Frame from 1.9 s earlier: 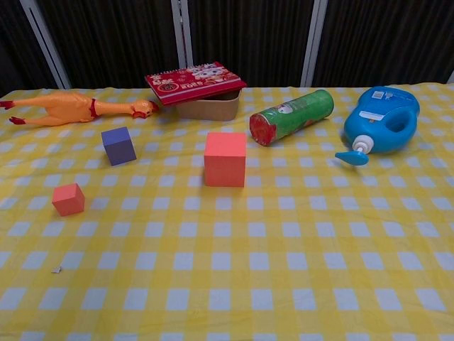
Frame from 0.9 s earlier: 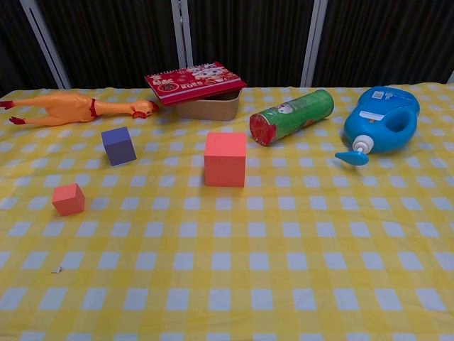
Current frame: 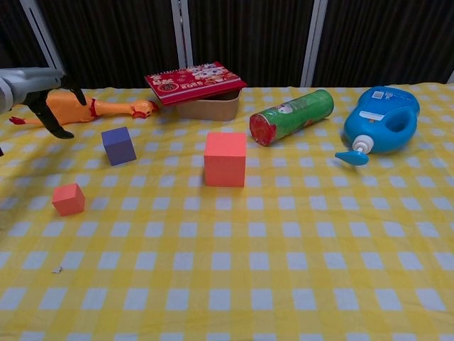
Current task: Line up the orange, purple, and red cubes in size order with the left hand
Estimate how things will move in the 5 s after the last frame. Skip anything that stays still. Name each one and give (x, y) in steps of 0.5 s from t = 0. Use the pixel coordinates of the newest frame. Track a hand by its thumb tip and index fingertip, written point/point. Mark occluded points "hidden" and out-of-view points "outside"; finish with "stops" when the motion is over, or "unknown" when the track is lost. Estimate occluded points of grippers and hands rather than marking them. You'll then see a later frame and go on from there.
purple cube: (118, 146) (118, 146) (118, 146) (118, 146) (123, 146) (153, 141) (171, 151) (186, 157) (193, 160) (195, 163) (193, 166)
five-fingered robot hand: (72, 136)/(84, 104) (104, 141)/(109, 114) (112, 146)/(116, 121) (114, 155)/(118, 129) (118, 153)/(122, 129) (146, 148)/(156, 123) (164, 158)/(175, 133) (180, 165)/(191, 139) (187, 168)/(197, 142) (189, 171)/(199, 145) (187, 176)/(199, 148)

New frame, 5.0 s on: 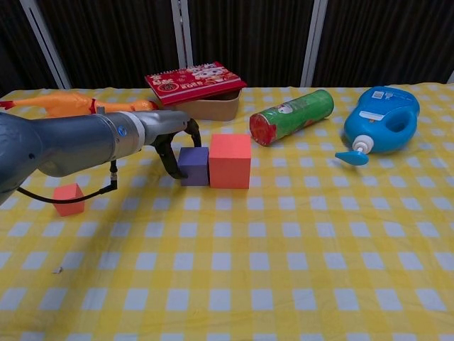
small red-orange cube: (69, 200) (69, 200) (69, 200) (69, 200) (69, 200) (70, 196) (87, 179) (133, 166) (157, 165) (164, 167) (169, 168)
five-fingered robot hand: (187, 176)/(199, 148) (173, 175)/(187, 146) (72, 171)/(94, 139) (38, 200)/(58, 167) (49, 211)/(61, 183) (65, 209)/(73, 183) (83, 188)/(91, 165) (128, 174)/(136, 153) (152, 172)/(161, 152) (159, 174)/(168, 155) (165, 175)/(172, 156)

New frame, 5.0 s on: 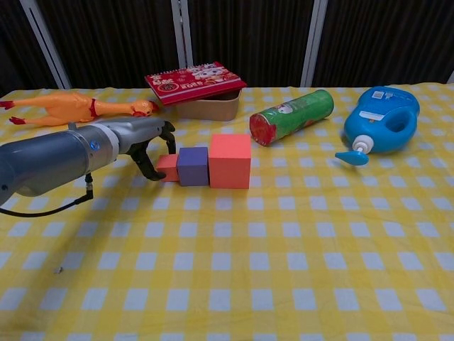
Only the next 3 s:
five-fingered robot hand: (165, 175)/(172, 156) (160, 182)/(171, 156) (130, 180)/(143, 161) (144, 184)/(157, 165) (149, 186)/(162, 167) (149, 185)/(162, 165) (131, 179)/(147, 153)

